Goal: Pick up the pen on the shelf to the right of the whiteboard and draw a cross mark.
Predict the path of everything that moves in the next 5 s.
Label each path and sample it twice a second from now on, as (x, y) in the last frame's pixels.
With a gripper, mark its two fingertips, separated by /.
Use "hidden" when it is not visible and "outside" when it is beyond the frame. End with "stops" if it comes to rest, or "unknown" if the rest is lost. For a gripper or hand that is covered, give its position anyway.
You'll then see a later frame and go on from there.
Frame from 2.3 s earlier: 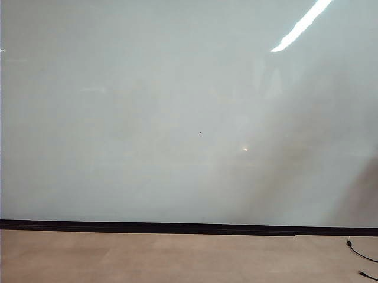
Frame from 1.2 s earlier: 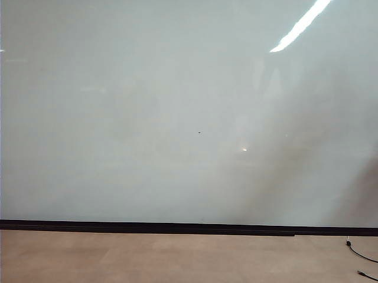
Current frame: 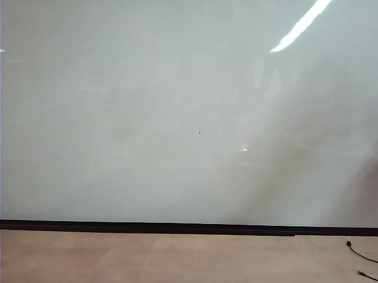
black and white marker pen: hidden hidden hidden hidden hidden hidden hidden (291, 82) (252, 97) (234, 105) (228, 103)
robot's right gripper: outside outside outside outside outside outside (377, 54)/outside (300, 75)/(304, 77) (259, 89)/(263, 91) (241, 107)/(244, 109) (232, 99)/(235, 101)

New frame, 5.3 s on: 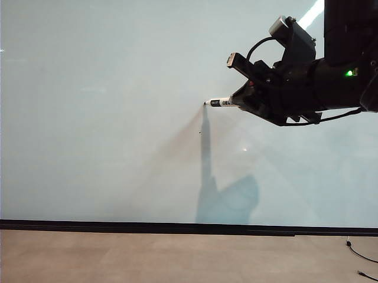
black and white marker pen: (226, 102) (227, 104) (233, 109) (247, 118) (265, 130) (241, 128) (223, 127) (224, 127) (226, 126) (230, 120) (233, 114)
robot's right gripper: (231, 99)/(235, 101) (234, 103)/(237, 105) (239, 106)/(242, 108) (253, 115)/(257, 117) (273, 129)/(277, 130) (249, 122)/(252, 123) (230, 122)/(234, 122) (234, 122)/(237, 121) (237, 120)/(240, 119) (240, 113)/(243, 112) (243, 106)/(247, 105)

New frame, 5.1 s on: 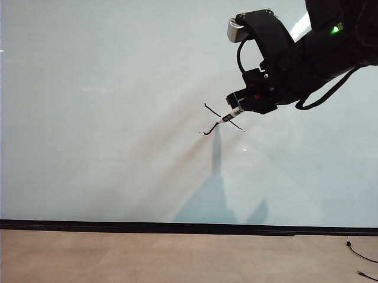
black and white marker pen: (234, 113) (242, 105) (250, 93) (257, 82) (264, 79) (302, 66) (374, 59) hidden hidden hidden hidden
robot's right gripper: (244, 105)/(247, 104) (252, 96)/(255, 95) (260, 83)/(263, 81) (266, 68)/(270, 66) (266, 69)/(270, 67) (304, 49)/(308, 48) outside outside outside outside outside

